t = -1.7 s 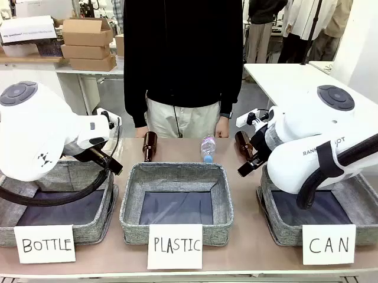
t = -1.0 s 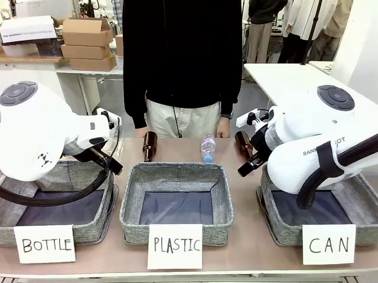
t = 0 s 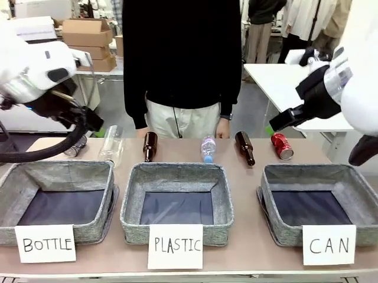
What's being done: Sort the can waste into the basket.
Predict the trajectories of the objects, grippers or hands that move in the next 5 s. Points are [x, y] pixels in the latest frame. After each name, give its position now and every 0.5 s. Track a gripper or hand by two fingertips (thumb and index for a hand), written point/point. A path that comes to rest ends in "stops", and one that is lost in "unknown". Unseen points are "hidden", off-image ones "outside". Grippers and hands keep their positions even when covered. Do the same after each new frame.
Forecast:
brown glass bottle: [150, 146] [150, 146] [150, 146] [150, 146] [152, 143] [162, 93] [169, 18] [83, 142] [60, 198] [59, 204] [60, 205]
hand on the left: [148, 138]/[144, 144] [147, 137]/[143, 143] [146, 135]/[142, 142] [149, 135]/[142, 141] [162, 134]/[145, 142] [163, 85]/[156, 95] [159, 5]/[168, 17] [91, 134]/[71, 141] [77, 195]/[42, 197] [130, 117]/[120, 121] [141, 117]/[137, 122]
robot's left gripper: [100, 133]/[72, 124] [100, 112]/[76, 121] [36, 91]/[30, 127] [45, 92]/[36, 127] [41, 92]/[32, 127] stops
robot's right gripper: [292, 123]/[268, 129] [297, 125]/[280, 114] [349, 108]/[359, 72] [340, 115]/[347, 80] [347, 114]/[354, 79] [334, 122]/[325, 96] [324, 146]/[303, 136] [324, 141]/[301, 135] [306, 138]/[285, 139] [297, 144]/[277, 143] [289, 148]/[273, 147]

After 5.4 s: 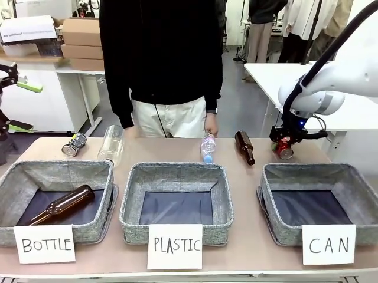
small plastic bottle with blue cap: [208, 148] [208, 148] [205, 147] [198, 143] [186, 104] [179, 42] [174, 128] [175, 208] stops
crushed red can: [282, 146] [281, 146] [294, 150] [326, 161] [346, 178] [343, 185] [331, 192] [315, 206] stops
hand on the left: [139, 137]/[134, 143] [140, 138]/[135, 143] [142, 138]/[138, 143] [147, 138]/[142, 143] [150, 136]/[145, 142] [147, 136]/[142, 142] [144, 136]/[140, 141] [142, 135]/[138, 139] [141, 136]/[136, 141] stops
hand on the right: [206, 132]/[210, 137] [205, 133]/[209, 138] [202, 134]/[208, 140] [195, 133]/[204, 144] [186, 96]/[193, 109] [189, 36]/[180, 53] [182, 117]/[181, 136] [179, 164]/[186, 180] [194, 127]/[198, 134] [204, 134]/[208, 139] [205, 134]/[208, 139]
robot's right gripper: [283, 150]/[276, 149] [284, 150]/[275, 149] [287, 141]/[278, 140] [328, 139]/[319, 136] [348, 191]/[346, 194] [344, 188]/[341, 192] [344, 180]/[339, 187] [343, 174]/[338, 185] [342, 147]/[359, 132] [349, 131]/outside [350, 133]/outside

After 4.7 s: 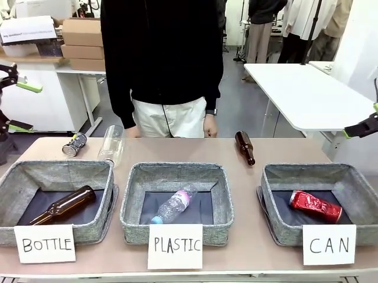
small plastic bottle with blue cap: [174, 205] [174, 205] [174, 205] [174, 205] [174, 205] [174, 205] [174, 205] [174, 205] [189, 206] [209, 205] [209, 205]
large clear plastic bottle: [112, 147] [112, 147] [112, 147] [112, 147] [126, 112] [150, 53] [162, 39] [164, 129] [170, 201] stops
hand on the left: [140, 137]/[135, 142] [141, 137]/[137, 142] [139, 138]/[129, 142] [129, 140]/[109, 141] [133, 108]/[117, 112] [144, 54]/[144, 65] [145, 38]/[163, 53] [155, 114]/[158, 130] [167, 181]/[148, 200] [169, 147]/[149, 166] [157, 120]/[154, 126]
hand on the right: [205, 134]/[209, 139] [205, 134]/[208, 139] [205, 135]/[209, 140] [208, 135]/[212, 141] [210, 136]/[214, 141] [210, 136]/[214, 141] [212, 136]/[216, 141] [214, 136]/[218, 140] [216, 134]/[220, 139] [216, 134]/[219, 139] [211, 136]/[216, 140]
robot's left gripper: [41, 92]/[33, 127] [41, 92]/[33, 127] [46, 100]/[29, 130] [50, 135]/[17, 142] [48, 137]/[16, 141] [66, 137]/[44, 132] [80, 145]/[60, 145] [84, 151]/[64, 152] [79, 152]/[75, 152] [83, 150]/[72, 151] [81, 144]/[70, 145]

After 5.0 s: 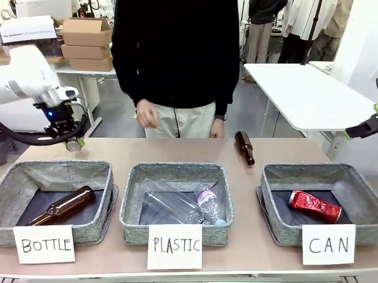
brown glass bottle: [245, 147] [245, 147] [245, 147] [245, 147] [246, 147] [232, 137] [212, 99] [192, 61] [177, 30] stops
crushed black and silver can: [74, 139] [43, 141] [13, 142] [37, 138] [165, 135] [297, 179] [301, 192] [306, 206] [309, 216] stops
hand on the left: [157, 120]/[154, 126] [148, 129]/[144, 134] [139, 137]/[135, 143] [144, 137]/[140, 143] [157, 131]/[154, 139] [154, 136]/[149, 141] [151, 136]/[147, 142] [149, 136]/[144, 142] [148, 137]/[142, 143] [148, 136]/[143, 142] [156, 118]/[154, 127]
hand on the right: [211, 136]/[216, 140] [208, 135]/[212, 139] [206, 134]/[209, 139] [214, 131]/[219, 136] [246, 124]/[259, 131] [225, 137]/[239, 141] [209, 96]/[216, 104] [192, 56]/[192, 67] [179, 23]/[174, 37] stops
robot's left gripper: [81, 144]/[70, 145] [54, 123]/[43, 128] [11, 152]/[3, 152] [30, 149]/[22, 148] [165, 153]/[161, 143] [279, 192]/[280, 175] [294, 191]/[296, 174] [292, 195]/[293, 171] [292, 197]/[291, 169] [225, 164]/[215, 147] [92, 105]/[85, 114]
robot's right gripper: [350, 134]/outside [350, 134]/outside [350, 134]/outside [350, 134]/outside outside outside outside outside outside outside outside

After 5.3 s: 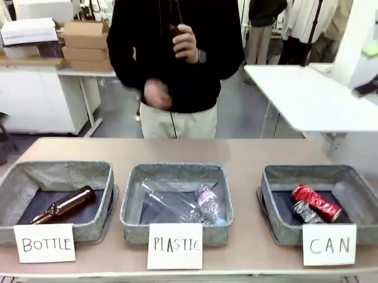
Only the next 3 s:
brown glass bottle: [62, 206] [62, 206] [62, 206] [63, 207] [66, 208] [69, 209] [70, 209]
brown glass bottle: [177, 32] [123, 89] [69, 146] [39, 186] [44, 199] [48, 205] [49, 205]
hand on the left: [167, 93]/[169, 105] [117, 128]/[111, 136] [66, 162]/[52, 166] [53, 166]/[38, 169] [96, 124]/[91, 130] [126, 122]/[123, 129] [139, 137]/[135, 143]
hand on the right: [178, 26]/[173, 40] [192, 67]/[190, 78] [206, 108]/[207, 115] [212, 134]/[216, 138] [209, 135]/[213, 139] [205, 134]/[209, 139] [203, 134]/[207, 139]
robot's left gripper: outside/[1, 116] [7, 97]/[16, 120] [3, 96]/[13, 118] stops

